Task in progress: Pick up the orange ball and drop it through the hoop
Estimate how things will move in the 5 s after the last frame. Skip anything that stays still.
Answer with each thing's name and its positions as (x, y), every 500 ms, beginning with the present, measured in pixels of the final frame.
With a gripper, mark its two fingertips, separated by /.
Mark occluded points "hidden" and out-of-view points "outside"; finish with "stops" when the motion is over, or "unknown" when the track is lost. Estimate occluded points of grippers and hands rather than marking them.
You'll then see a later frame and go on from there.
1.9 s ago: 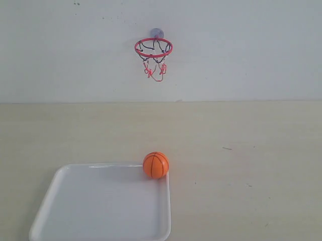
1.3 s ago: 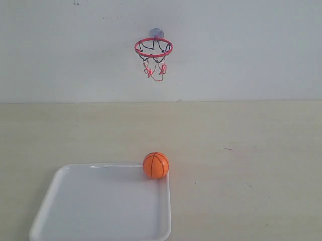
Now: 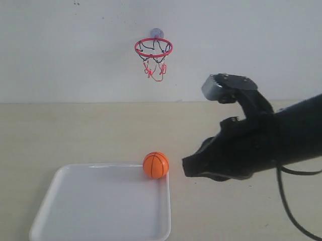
small orange basketball: (156, 165) (156, 165) (155, 165) (154, 165) (154, 156) (154, 106) (158, 34) (176, 41) (159, 35) (157, 29) (158, 29)
robot's right gripper: (186, 167)/(186, 167) (140, 156)/(168, 152) (140, 164)/(166, 156) (140, 172)/(165, 163) (143, 170)/(163, 163) (138, 76)/(161, 74) (146, 28)/(169, 33) (163, 36)/(184, 39) (150, 27)/(168, 35) (151, 23)/(168, 34) (148, 18)/(165, 30)

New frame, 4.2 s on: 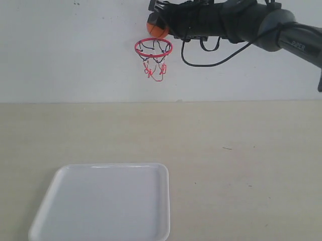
small orange basketball: (157, 28) (157, 30) (159, 28) (156, 43) (138, 116) (134, 142) (148, 118) (174, 101) (188, 101) (203, 104) (205, 106)
robot's right gripper: (149, 18)/(167, 28) (150, 19)/(167, 31) (150, 16)/(167, 28) (152, 12)/(173, 27) (150, 14)/(171, 30) (183, 55)/(183, 56) (184, 99)/(185, 99) (211, 173)/(211, 173) (210, 202)/(211, 202) (206, 201)/(206, 201) (217, 212)/(217, 212)

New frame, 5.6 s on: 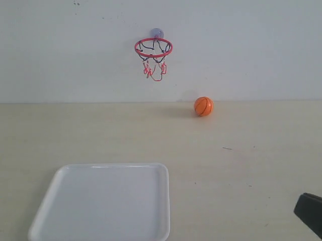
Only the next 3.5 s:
small orange basketball: (204, 106) (198, 103) stops
robot's right gripper: (301, 201)/(301, 201) outside outside outside outside stops

